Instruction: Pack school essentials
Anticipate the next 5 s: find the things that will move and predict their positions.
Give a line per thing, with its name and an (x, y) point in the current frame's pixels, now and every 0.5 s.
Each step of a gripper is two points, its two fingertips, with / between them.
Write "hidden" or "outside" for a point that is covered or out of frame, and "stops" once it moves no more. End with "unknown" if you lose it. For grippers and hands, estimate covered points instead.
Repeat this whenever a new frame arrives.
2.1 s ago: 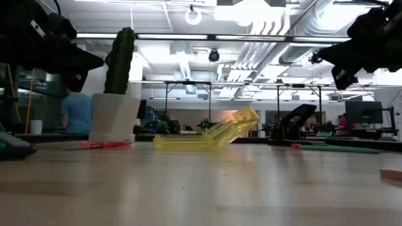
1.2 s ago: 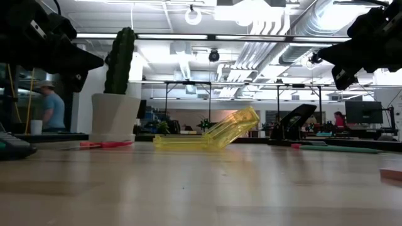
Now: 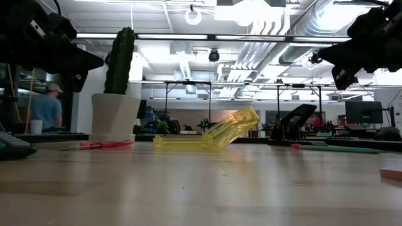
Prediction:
robot's left gripper: (101, 55)/(101, 54) (101, 54)/(101, 54) (101, 54)/(101, 54) (101, 54)/(101, 54) (103, 55)/(103, 55) outside outside outside stops
robot's right gripper: (318, 56)/(318, 56) (318, 56)/(318, 56) (311, 46)/(311, 46) outside outside outside (267, 17)/(267, 17) (306, 98)/(312, 100) (323, 129)/(336, 129) (329, 140)/(341, 139) (334, 148)/(345, 147)

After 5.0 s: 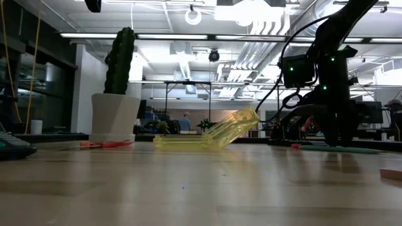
translucent yellow pencil case: (212, 132) (212, 132) (212, 132) (212, 132) (212, 132) (212, 132) (212, 132) (212, 132) (212, 132) (226, 134) (242, 132)
green pencil with pink eraser cap: (337, 149) (337, 149) (337, 146) (329, 123) (296, 72) (257, 25) (241, 14) (234, 50) (234, 105) (251, 124) (265, 133)
robot's right gripper: (334, 148)/(345, 147) (339, 154)/(345, 153) (341, 154)/(341, 154) (333, 123)/(333, 123) (292, 73)/(292, 73) (251, 14)/(251, 14) (242, 8)/(242, 8) (219, 46)/(219, 46) (234, 107)/(234, 107) (253, 126)/(253, 126) (267, 135)/(267, 135)

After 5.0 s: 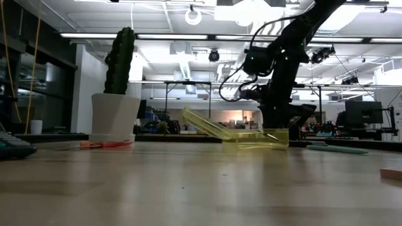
green pencil with pink eraser cap: (265, 133) (268, 138) (267, 141) (256, 132) stops
robot's left gripper: outside outside outside outside outside outside outside (128, 72)/(138, 67) (117, 122)/(131, 124) (123, 137)/(137, 138) (130, 139)/(131, 139)
robot's right gripper: (267, 135)/(267, 135) (271, 136)/(275, 137) (262, 131)/(269, 133) (248, 79)/(253, 84) (256, 20)/(259, 27) (247, 9)/(247, 15) outside (244, 5)/(245, 9) (244, 7)/(245, 12) stops

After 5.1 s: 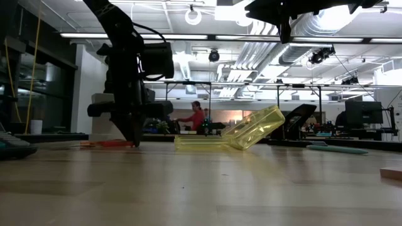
red-handled scissors: (104, 144) (115, 105) hidden hidden hidden hidden hidden hidden hidden (230, 8) (238, 69)
robot's left gripper: (131, 138)/(131, 138) (144, 98)/(144, 98) outside outside outside outside outside outside outside outside outside
robot's right gripper: (245, 10)/(245, 14) (245, 10)/(245, 14) (244, 7)/(245, 11) outside outside outside outside outside outside outside (235, 78)/(235, 78)

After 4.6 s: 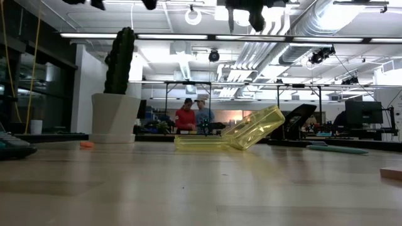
translucent yellow pencil case: (236, 132) (236, 132) (244, 132) (251, 133) (261, 133) stops
green pencil with pink eraser cap: (256, 132) (256, 132) (264, 138) (271, 144) (282, 147) stops
red-handled scissors: (230, 8) (241, 85) (255, 103) (269, 120) (282, 139) (283, 146) stops
robot's left gripper: outside outside outside outside outside outside outside outside outside (127, 42)/(128, 36) (88, 108)/(93, 105)
robot's right gripper: (227, 4)/(227, 5) (241, 90)/(241, 90) (254, 110)/(254, 110) (269, 131)/(269, 131) (278, 144)/(280, 145) (275, 138)/(285, 141) (259, 93)/(268, 100) outside/(239, 3) outside outside outside

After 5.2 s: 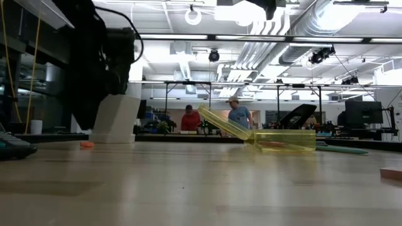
small orange eraser: (87, 144) (86, 144) (85, 143) (99, 121) (160, 13) hidden (190, 6) hidden hidden hidden hidden
robot's left gripper: (82, 121)/(87, 120) (82, 136)/(85, 136) (81, 138)/(82, 139) (99, 114)/(100, 113) (161, 6)/(162, 5) outside outside outside outside outside outside
robot's right gripper: outside outside outside outside outside outside outside/(209, 5) outside/(206, 3) outside outside outside

